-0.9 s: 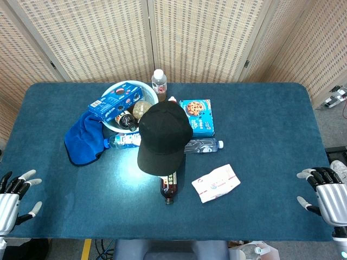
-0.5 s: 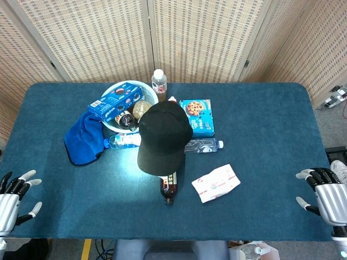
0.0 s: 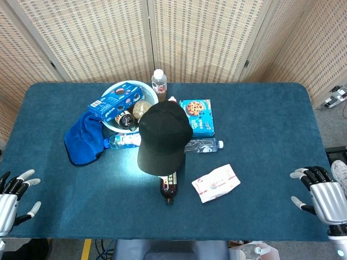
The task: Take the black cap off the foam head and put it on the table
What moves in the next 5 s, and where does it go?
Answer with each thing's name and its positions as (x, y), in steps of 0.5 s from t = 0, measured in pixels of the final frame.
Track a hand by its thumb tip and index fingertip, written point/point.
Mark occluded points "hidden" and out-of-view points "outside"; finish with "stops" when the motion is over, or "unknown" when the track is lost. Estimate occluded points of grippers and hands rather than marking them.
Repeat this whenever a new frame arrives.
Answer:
black baseball cap: (164, 138) (164, 138) (164, 138) (164, 138) (164, 138) (163, 137) (165, 136) (164, 129) (161, 119) (155, 109) (152, 92)
right robot hand: (292, 197)/(290, 175) (260, 189)/(254, 169) (219, 184)/(206, 166) (194, 181)/(179, 165) (176, 178)/(165, 162) (162, 176)/(154, 160) (159, 176)/(153, 161) (156, 162)/(152, 150) (153, 141)/(151, 129) (154, 117)/(152, 105) (167, 89)/(165, 76)

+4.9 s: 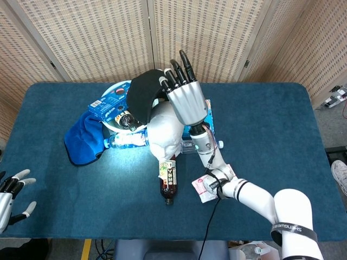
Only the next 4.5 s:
black baseball cap: (150, 94) (167, 75) (207, 75) (225, 103) (224, 120) (224, 127) (232, 132) (235, 136) (236, 141) (236, 141)
left robot hand: (35, 203)/(36, 180) (37, 201)/(38, 179) (40, 203)/(41, 180) (43, 204)/(44, 181) (41, 204)/(42, 182) (42, 205)/(43, 183) (42, 206)/(43, 184) (41, 206)/(42, 184) (40, 204)/(41, 181) (42, 203)/(44, 180)
right robot hand: (163, 92)/(160, 79) (195, 67)/(192, 56) (234, 65)/(233, 55) (245, 92)/(245, 81) (240, 108)/(240, 100) (240, 124)/(239, 116) (246, 149)/(245, 126) (258, 157)/(255, 123) (294, 170)/(299, 132) (309, 191)/(312, 152)

